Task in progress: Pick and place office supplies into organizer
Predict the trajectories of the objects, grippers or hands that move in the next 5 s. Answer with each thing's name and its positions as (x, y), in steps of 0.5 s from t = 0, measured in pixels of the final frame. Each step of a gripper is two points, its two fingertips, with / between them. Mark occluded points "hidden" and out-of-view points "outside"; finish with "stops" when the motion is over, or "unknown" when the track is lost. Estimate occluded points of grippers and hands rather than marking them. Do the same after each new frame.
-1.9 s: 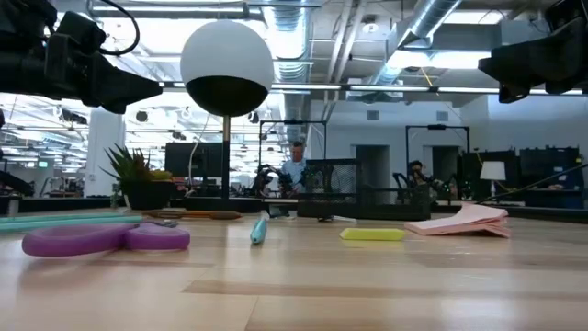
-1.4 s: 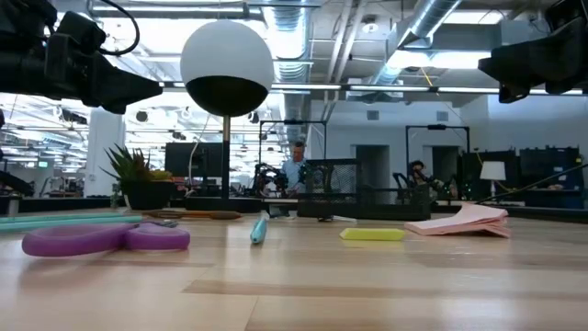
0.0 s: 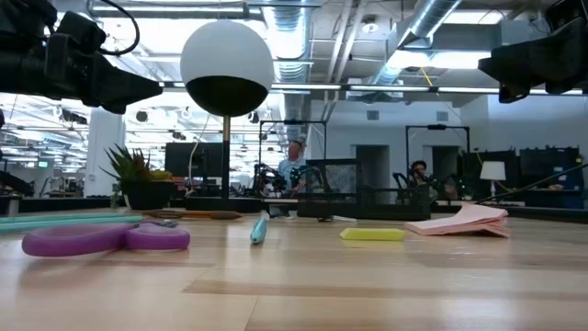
brown pen: (191, 214) (191, 214) (191, 214) (191, 214) (191, 214) (191, 214) (191, 214) (191, 214) (191, 214) (191, 214) (209, 200)
robot's left gripper: (162, 90)/(158, 87) (162, 90)/(158, 87) (162, 90)/(158, 87) (162, 90)/(159, 84) (164, 91)/(163, 86) (164, 64)/(162, 60) (198, 55)/(196, 52) (235, 151)/(232, 150) (237, 220)/(236, 221) (228, 235)/(226, 236) (241, 217)/(241, 217)
robot's right gripper: (491, 56)/(478, 64) (491, 56)/(478, 64) (490, 57)/(478, 64) (490, 57)/(478, 64) (491, 54)/(478, 63) outside outside/(452, 4) (420, 53)/(418, 61) (417, 61)/(416, 69) stops

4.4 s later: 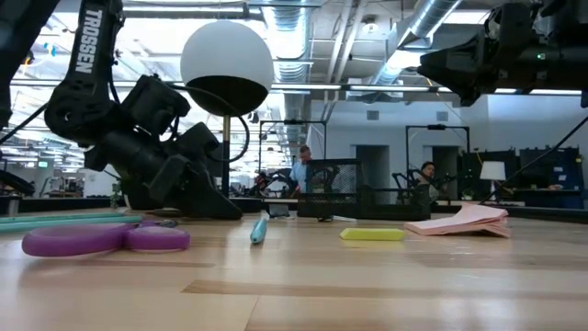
brown pen: (191, 214) (193, 214) (271, 141) (319, 64) (317, 54) (310, 32) (307, 29) (303, 20) (304, 4) (304, 9) (337, 58)
robot's left gripper: (230, 232)/(229, 233) (233, 229)/(232, 229) (320, 112)/(320, 111) (358, 19)/(358, 18) (353, 0)/outside outside outside outside outside outside (369, 24)/(369, 23)
robot's right gripper: (417, 61)/(416, 69) (417, 60)/(416, 68) (404, 71)/(402, 79) (359, 102)/(364, 108) (347, 57)/(348, 66) (309, 28)/(313, 34) (308, 32)/(313, 36) (306, 46)/(310, 47) (307, 19)/(309, 22) (334, 93)/(342, 88) (390, 92)/(400, 85)

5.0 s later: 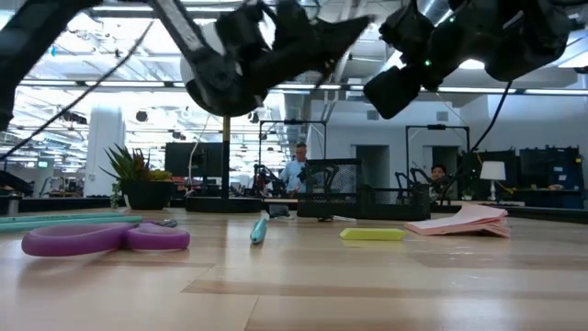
brown pen: (337, 58) (347, 105) (356, 130) (353, 152) (347, 169) (345, 180) stops
robot's left gripper: (369, 24)/(369, 23) (372, 73)/(372, 72) (385, 104)/(386, 103) (389, 129)/(390, 128) (379, 148)/(383, 148) (386, 135)/(393, 135) (352, 73)/(356, 72) (201, 73)/(207, 70) (114, 157)/(120, 154) (87, 218)/(94, 220) (103, 222)/(111, 217)
robot's right gripper: (390, 92)/(400, 85) (410, 92)/(418, 83) (413, 94)/(422, 85) (413, 93)/(422, 85) (413, 94)/(422, 85) (413, 94)/(422, 85) (414, 84)/(422, 74) (419, 65)/(427, 57) (413, 70)/(421, 62) (382, 69)/(391, 64) (375, 69)/(383, 65)

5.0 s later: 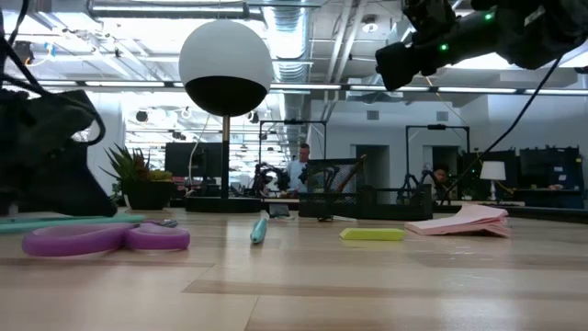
teal pencil: (53, 218) (53, 218) (53, 218) (55, 218) (74, 212) (128, 196) (148, 210) (144, 217) (137, 218) (118, 220) (107, 222)
robot's left gripper: (103, 222)/(111, 217) (109, 231)/(116, 230) (100, 228)/(107, 230) (106, 227)/(107, 227) (147, 201)/(147, 201) (182, 149)/(183, 149) (186, 143)/(186, 142) (167, 205)/(169, 201) (151, 219)/(150, 213) (140, 166)/(139, 160) (137, 146)/(136, 140)
robot's right gripper: (375, 69)/(383, 65) (369, 60)/(377, 56) (366, 57)/(374, 55) (362, 56)/(370, 53) (338, 43)/(340, 45) (273, 100)/(275, 104) (230, 105)/(234, 112) (232, 107)/(235, 111) (235, 104)/(238, 107) (240, 109)/(235, 113) (203, 152)/(197, 149)

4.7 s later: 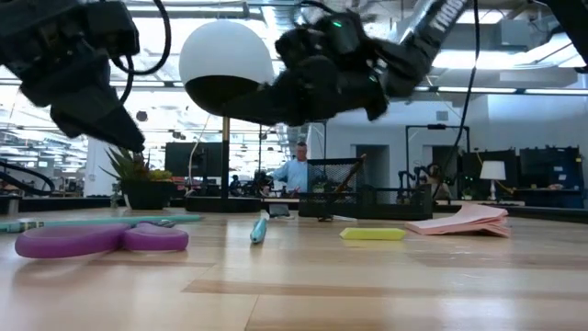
teal pencil: (107, 222) (107, 222) (106, 222) (103, 222) (97, 220) (78, 213) (74, 213) stops
teal pencil: (66, 223) (66, 223) (66, 223) (66, 223) (69, 223) (93, 221) (145, 220) (165, 220) stops
robot's left gripper: (143, 148)/(142, 141) (133, 149)/(133, 143) (126, 85)/(124, 70) (128, 54)/(127, 37) (128, 55)/(126, 40) (127, 56)/(126, 40) (119, 87)/(120, 79) (113, 93)/(113, 86) (105, 104)/(107, 96) (88, 135)/(92, 132) (87, 135)/(91, 132)
robot's right gripper: (225, 110)/(220, 112) (189, 171)/(183, 167) (184, 192)/(175, 193) (186, 231)/(175, 228) (175, 250)/(173, 249) (158, 208)/(158, 209) (234, 124)/(234, 124) (186, 145)/(186, 143) (203, 201)/(196, 182) (205, 212)/(194, 195) (164, 161)/(163, 152)

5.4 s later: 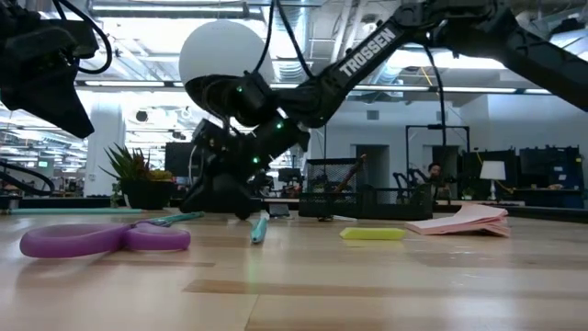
teal pencil: (166, 220) (147, 220) (135, 220) (131, 220) (130, 220) (130, 220) (130, 219) (132, 218) (134, 217) (151, 216) (173, 216)
robot's right gripper: (182, 208)/(182, 202) (214, 225)/(214, 225) (259, 212)/(259, 212) (218, 185)/(218, 185) (213, 185)/(210, 180) (213, 210)/(211, 205) (218, 225)/(217, 221) (222, 227)/(221, 225) (220, 226)/(220, 226) (241, 209)/(241, 209) (294, 120)/(294, 120)

